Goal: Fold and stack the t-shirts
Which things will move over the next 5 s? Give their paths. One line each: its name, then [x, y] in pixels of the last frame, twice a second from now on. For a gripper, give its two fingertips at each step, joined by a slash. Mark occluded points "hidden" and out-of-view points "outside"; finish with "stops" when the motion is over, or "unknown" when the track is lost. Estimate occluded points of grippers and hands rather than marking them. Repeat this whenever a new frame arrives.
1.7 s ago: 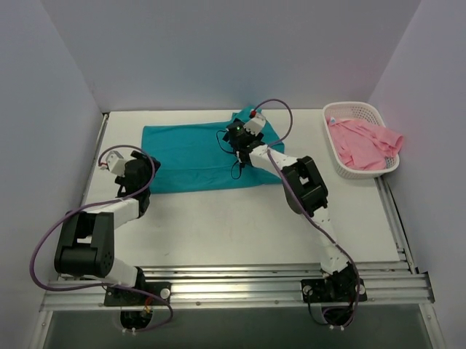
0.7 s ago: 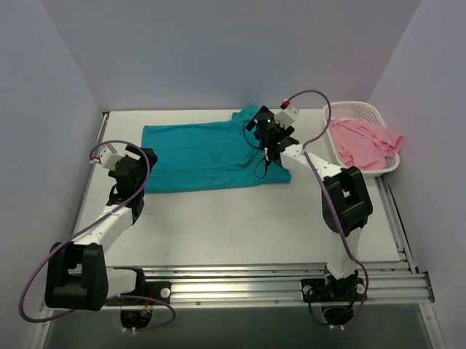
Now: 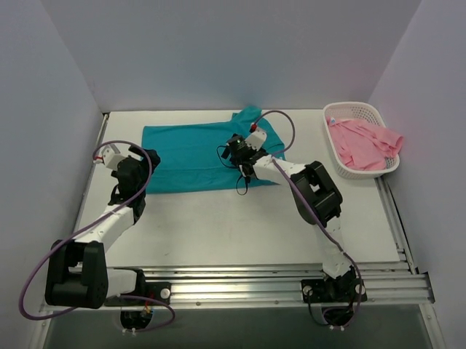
left gripper: [132, 146]/[159, 159] [132, 146]/[159, 159] [133, 146]/[159, 160] [132, 119]/[157, 135] [135, 109]/[157, 127] [140, 107]/[161, 123] [141, 107]/[162, 122] [141, 105]/[162, 121] [141, 104]/[163, 120] [142, 105]/[163, 122] [140, 107]/[161, 123]
right gripper: [223, 156]/[236, 135] [218, 146]/[231, 124] [221, 137]/[234, 116] [249, 104]/[264, 83] [261, 104]/[276, 84] [257, 103]/[272, 85] [245, 111]/[259, 96] [243, 112]/[257, 96] [243, 113]/[257, 96] [243, 115]/[256, 98] [244, 119]/[255, 103]

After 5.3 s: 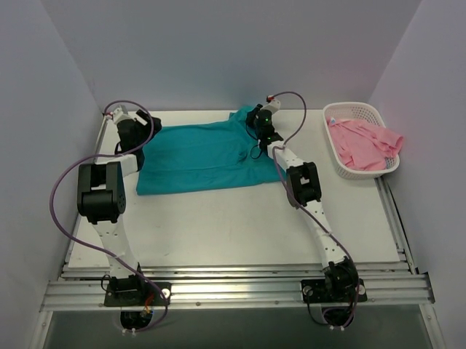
left gripper: [140, 110]/[161, 125] [138, 112]/[159, 127] [122, 106]/[144, 120] [138, 111]/[154, 120] [151, 117]/[160, 121] [157, 124]/[160, 125] [153, 117]/[156, 118] [153, 123]/[156, 124] [149, 128]/[152, 129] [150, 140]/[153, 142] [137, 123]/[155, 142]
right gripper: [248, 119]/[257, 106] [250, 119]/[255, 111] [251, 116]/[256, 108] [253, 117]/[258, 111] [254, 118]/[259, 112] [255, 118]/[259, 112] [256, 114]/[260, 108] [260, 119]/[265, 113] [259, 127]/[263, 122] [259, 143]/[264, 138] [259, 152]/[272, 138]

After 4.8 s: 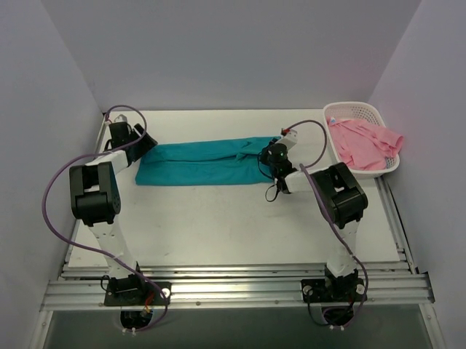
left gripper: [138, 125]/[157, 144] [134, 118]/[153, 138] [132, 113]/[152, 134] [134, 113]/[154, 134] [135, 112]/[154, 132] stops
right gripper: [261, 153]/[272, 140] [256, 150]/[270, 132] [250, 145]/[264, 125] [241, 140]/[252, 118] [235, 147]/[244, 124] [243, 151]/[246, 147] [242, 155]/[245, 152] [221, 172]/[227, 151] [228, 152]/[237, 130] [241, 143]/[245, 139] [246, 149]/[249, 146]

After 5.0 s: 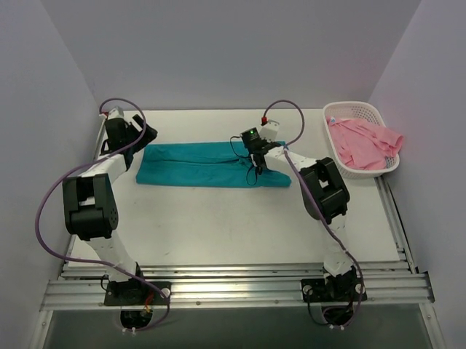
left gripper: [136, 115]/[157, 135] [139, 115]/[159, 134] [141, 115]/[161, 134] [142, 115]/[162, 134] [142, 115]/[162, 134] [143, 114]/[163, 133] [152, 114]/[171, 135] stops
right gripper: [246, 149]/[250, 146] [244, 146]/[248, 143] [243, 143]/[246, 140] [245, 146]/[248, 143] [245, 155]/[249, 151] [220, 180]/[228, 168] [243, 164]/[250, 155] [257, 156]/[262, 151] [256, 163]/[261, 158] [256, 171]/[261, 166] [252, 167]/[259, 148]

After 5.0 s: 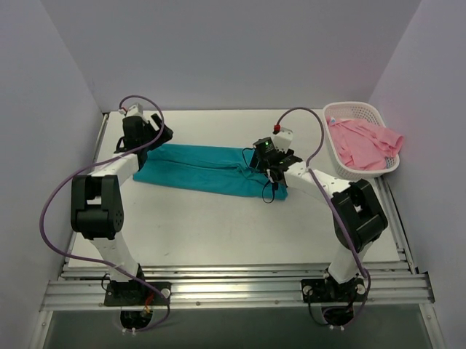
right gripper: [251, 167]/[258, 146] [252, 172]/[257, 156] [254, 173]/[258, 163] [257, 172]/[260, 167] [258, 173]/[261, 169] [256, 177]/[259, 172] [238, 190]/[241, 185] [230, 201]/[235, 180] [222, 178]/[230, 157] [233, 174]/[239, 164] [229, 184]/[232, 179]

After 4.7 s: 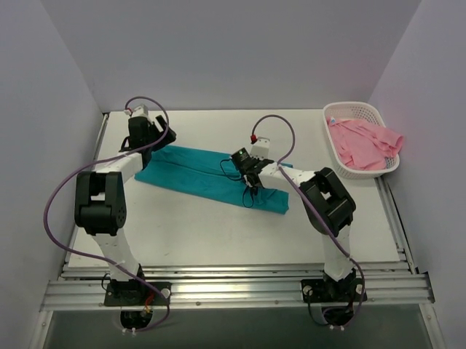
teal t-shirt: [216, 178] [214, 180] [214, 180] [214, 180] [214, 180] [214, 178] [213, 176] [204, 169] [181, 159] [165, 153] [165, 153]
left gripper: [159, 116]/[176, 137] [159, 116]/[176, 137] [163, 114]/[179, 136] [208, 106]/[220, 129] [252, 130]/[260, 143] [260, 166]/[265, 168] [263, 180]/[266, 181] [252, 166]/[255, 168] [224, 135]/[231, 142] [189, 96]/[206, 111] [147, 74]/[177, 81]
right gripper: [240, 173]/[243, 169] [219, 193]/[222, 188] [218, 194]/[224, 182] [226, 190]/[235, 168] [263, 191]/[274, 165] [286, 194]/[301, 170] [288, 193]/[306, 170] [293, 189]/[310, 165] [287, 183]/[302, 159] [268, 178]/[282, 157] [234, 169]/[245, 149]

